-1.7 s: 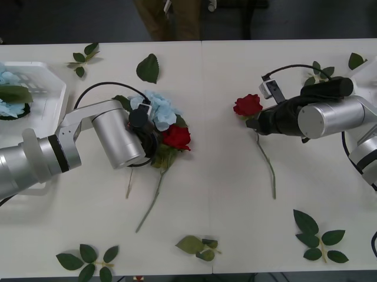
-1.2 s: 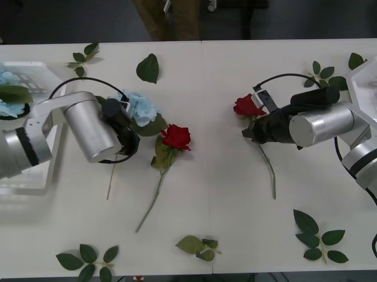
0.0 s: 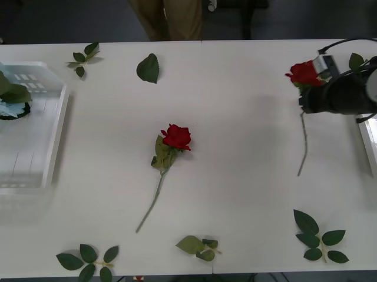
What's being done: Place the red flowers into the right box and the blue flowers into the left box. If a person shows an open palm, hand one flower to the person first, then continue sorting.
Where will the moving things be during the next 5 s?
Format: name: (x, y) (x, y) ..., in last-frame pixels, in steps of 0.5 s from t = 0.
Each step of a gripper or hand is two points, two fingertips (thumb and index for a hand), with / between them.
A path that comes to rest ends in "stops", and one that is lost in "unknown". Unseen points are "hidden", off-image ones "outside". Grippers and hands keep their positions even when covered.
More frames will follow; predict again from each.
light blue hydrangea with stem: (1, 85) (10, 115) (14, 133) stops
small red rose: (306, 105) hidden hidden (371, 69) (307, 62) (252, 38) (226, 32) (224, 33) (224, 18) hidden hidden
white plastic basket: (28, 127) (30, 136) (31, 141) stops
light blue hydrangea: (8, 94) (10, 103) (11, 108) stops
hand on the right: outside outside (256, 70)/(240, 96) (255, 74)/(238, 99) (252, 75)/(233, 100) (249, 74)/(232, 100) (220, 62)/(223, 94) (203, 58)/(212, 80) (209, 43)/(210, 58) outside outside
robot's left gripper: outside outside (14, 151)/(2, 154) (12, 160)/outside outside (45, 89)/(32, 89) (117, 94)/(110, 75) (140, 94)/(135, 76) (136, 111)/(133, 90) (162, 143)/(150, 118) (159, 183)/(145, 154)
robot's right gripper: (297, 102)/(297, 102) outside outside outside (299, 58)/(299, 58) (255, 6)/(255, 6) (235, 1)/(235, 1) (234, 6)/(234, 6) (219, 8)/(244, 8) (220, 36)/(256, 39) (243, 95)/(272, 89)

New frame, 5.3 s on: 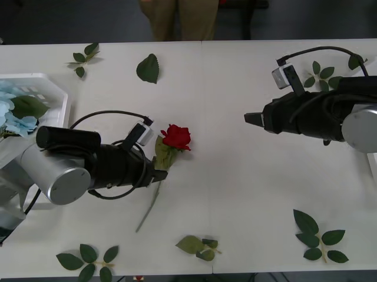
red rose with large leaves: (166, 166) (166, 166) (166, 166) (166, 166) (163, 165) (155, 164) (150, 140) (200, 77) (223, 35) (242, 42) (247, 45)
hand on the left: outside (174, 51)/(199, 63) (182, 83)/(204, 99) (183, 86)/(206, 100) (183, 84)/(203, 99) (187, 82)/(206, 96) (187, 82)/(207, 94) (186, 81)/(207, 94) (183, 85)/(200, 99) (180, 87)/(198, 100) (177, 85)/(197, 98)
robot's left gripper: (165, 173)/(142, 156) (167, 178)/(138, 168) (166, 178)/(135, 170) (171, 174)/(141, 168) (163, 172)/(153, 170) (152, 169)/(152, 169) (144, 149)/(144, 149) (197, 96)/(197, 96) (224, 53)/(223, 53) (245, 63)/(245, 63) (248, 64)/(248, 64)
robot's right gripper: (247, 116)/(271, 103) (250, 116)/(268, 99) (252, 126)/(267, 106) (252, 126)/(267, 106) (252, 125)/(268, 106) (253, 124)/(269, 105) (252, 124)/(268, 105) (251, 124)/(267, 105) (272, 131)/(271, 115) (252, 102)/(250, 89) (219, 100)/(220, 94)

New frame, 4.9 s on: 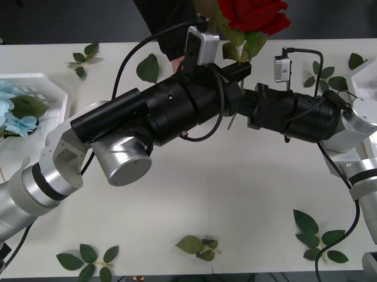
red rose with large leaves: (247, 46) (248, 41) (246, 30) (234, 5) (226, 3) (220, 2) (214, 2) hidden hidden hidden hidden
hand on the left: (177, 85)/(197, 99) (177, 83)/(196, 97) (176, 79)/(196, 93) (173, 61)/(190, 74) (163, 13)/(172, 22) outside outside outside outside outside outside
robot's left gripper: (248, 64)/(248, 64) (254, 70)/(240, 60) (264, 78)/(230, 53) (202, 96)/(176, 69) (147, 103)/(124, 74) (85, 154)/(69, 125) (119, 157)/(125, 131) (151, 159)/(149, 131) (137, 165)/(132, 138) (130, 171)/(124, 143) (132, 165)/(125, 138)
robot's right gripper: (222, 98)/(225, 90) (218, 98)/(219, 98) (222, 91)/(222, 91) (223, 38)/(224, 38) outside outside outside outside (210, 20)/(241, 27) (262, 97)/(271, 72) (239, 136)/(245, 113)

